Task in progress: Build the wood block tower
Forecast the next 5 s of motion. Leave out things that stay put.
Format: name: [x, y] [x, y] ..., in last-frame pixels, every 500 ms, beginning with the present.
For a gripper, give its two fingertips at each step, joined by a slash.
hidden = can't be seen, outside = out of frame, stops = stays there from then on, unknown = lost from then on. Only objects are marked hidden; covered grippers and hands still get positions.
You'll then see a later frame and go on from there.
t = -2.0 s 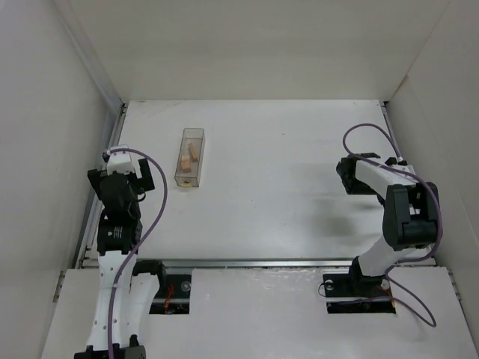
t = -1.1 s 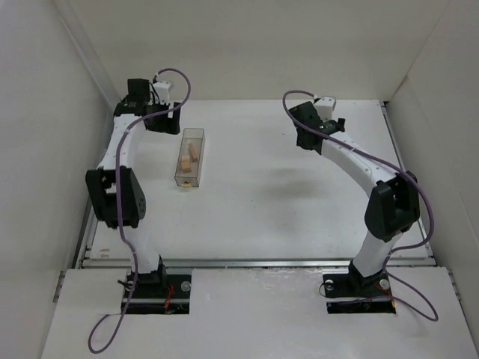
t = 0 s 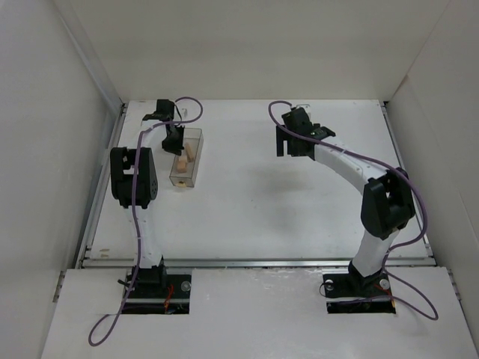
clear plastic box: [187, 158] [188, 156] [194, 157] [197, 161] [197, 162] [196, 162] [192, 160] [190, 156] [193, 155] [187, 153] [178, 161]
long wood block: [189, 152] hidden hidden hidden [200, 154] [199, 155] [194, 155] [195, 156] [224, 162] stops
wood cube: [181, 167] hidden hidden [192, 171] [191, 169] [191, 169] [187, 168] [189, 165] [214, 179] stops
small pale wood block: [183, 160] hidden hidden [210, 168] [228, 172] [246, 176] [255, 177] [257, 175] hidden hidden hidden
robot's left gripper: [179, 154]/[181, 154] [177, 144]/[178, 145] [186, 147]/[194, 157] [192, 145]/[212, 162] [183, 139]/[207, 146] [190, 156]/[206, 159] [189, 155]/[202, 159] [183, 147]/[196, 154] [188, 147]/[200, 155] [182, 149]/[195, 150] [180, 162]/[190, 159]
robot's right gripper: [284, 151]/[309, 150] [287, 152]/[312, 151] [289, 155]/[315, 155] [289, 158]/[314, 158] [288, 159]/[313, 158] [259, 161]/[281, 160] [247, 180]/[262, 179] [254, 174]/[261, 174] [258, 174]/[266, 174] [270, 177]/[277, 178] [264, 174]/[271, 174]

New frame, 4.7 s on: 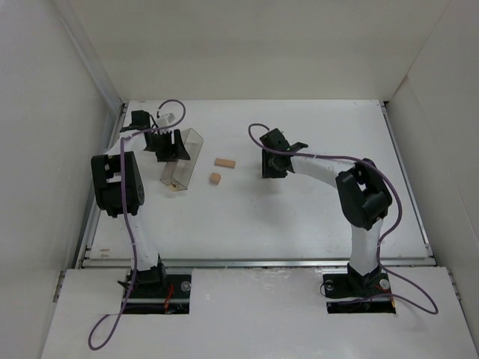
clear plastic box: [182, 159] [174, 162] stops
wood cube: [215, 179] [215, 179] [215, 179] [215, 179] [215, 179] [216, 179] [217, 180] hidden [244, 185] stops
robot's left gripper: [179, 160]/[190, 158] [169, 164]/[180, 159] [158, 166]/[175, 160] [163, 132]/[183, 135] [207, 167]/[225, 177] [215, 178]/[221, 181] [223, 180]/[227, 184] [243, 178]/[244, 184] [246, 182]/[246, 191] [244, 166]/[246, 184] [224, 158]/[230, 173]
robot's right gripper: [265, 176]/[273, 176] [264, 174]/[272, 174] [261, 174]/[275, 174] [262, 174]/[276, 172] [264, 175]/[278, 173] [268, 178]/[282, 176] [275, 176]/[290, 175] [284, 168]/[302, 169] [289, 172]/[308, 173] [287, 171]/[306, 173] [284, 171]/[303, 172]

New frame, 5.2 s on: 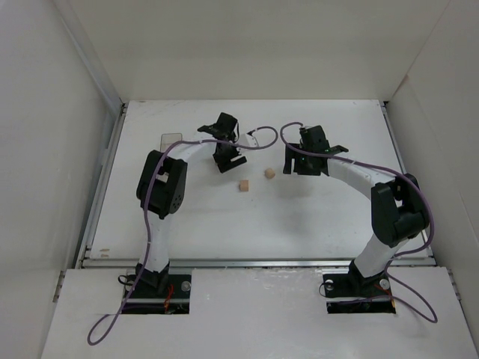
long wood block: hidden [223, 165] [238, 175] [242, 182] stops
robot's left gripper: [221, 153]/[227, 170] [225, 162]/[227, 167] [241, 171]/[242, 177] [245, 180]/[245, 185] [247, 180]/[248, 186] [246, 182]/[247, 187] [246, 180]/[247, 187] [243, 169]/[246, 184] [218, 148]/[229, 161] [213, 146]/[226, 157] [213, 146]/[226, 157]
robot's right gripper: [284, 171]/[303, 172] [285, 172]/[303, 172] [286, 172]/[305, 172] [291, 174]/[310, 175] [292, 176]/[311, 177] [292, 178]/[312, 178] [292, 177]/[312, 178] [287, 175]/[307, 175] [263, 168]/[276, 165] [265, 174]/[272, 172] [264, 171]/[270, 169]

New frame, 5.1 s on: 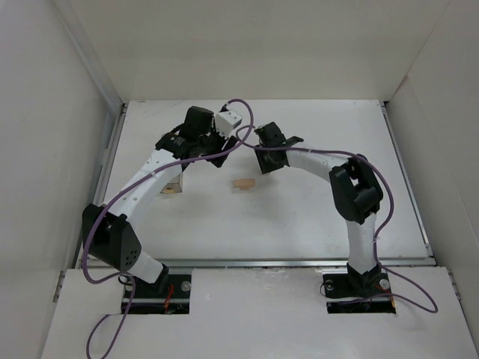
small pale wood block: hidden hidden hidden [280, 154] hidden [276, 164] [275, 165] [273, 165] [247, 167] [243, 179] [244, 180]
robot's left gripper: [213, 146]/[226, 157] [213, 146]/[226, 157] [217, 146]/[230, 156] [260, 138]/[272, 155] [269, 152]/[281, 166] [272, 158]/[276, 162] [272, 160]/[276, 166] [270, 160]/[273, 165] [245, 164]/[250, 168] [241, 175]/[246, 180] [244, 176]/[249, 180]
robot's right gripper: [263, 171]/[270, 169] [264, 175]/[270, 172] [274, 170]/[281, 167] [273, 168]/[280, 162] [270, 168]/[276, 161] [269, 168]/[275, 162] [269, 168]/[274, 162] [265, 173]/[279, 157] [273, 175]/[294, 158] [278, 180]/[300, 164] [279, 179]/[301, 164]

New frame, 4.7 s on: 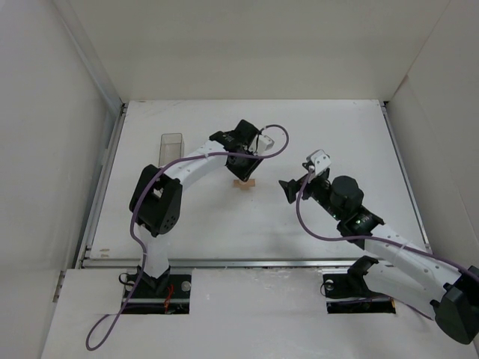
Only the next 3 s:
robot's left gripper: [242, 175]/[247, 180] [245, 176]/[250, 180] [245, 175]/[249, 180] [244, 176]/[248, 180] [243, 176]/[248, 180] [237, 172]/[252, 186] [184, 126]/[214, 132]
robot's right gripper: [279, 180]/[300, 164] [279, 180]/[301, 164] [280, 180]/[302, 165] [281, 180]/[303, 165] [281, 180]/[303, 165] [282, 179]/[304, 164] [312, 161]/[339, 166]

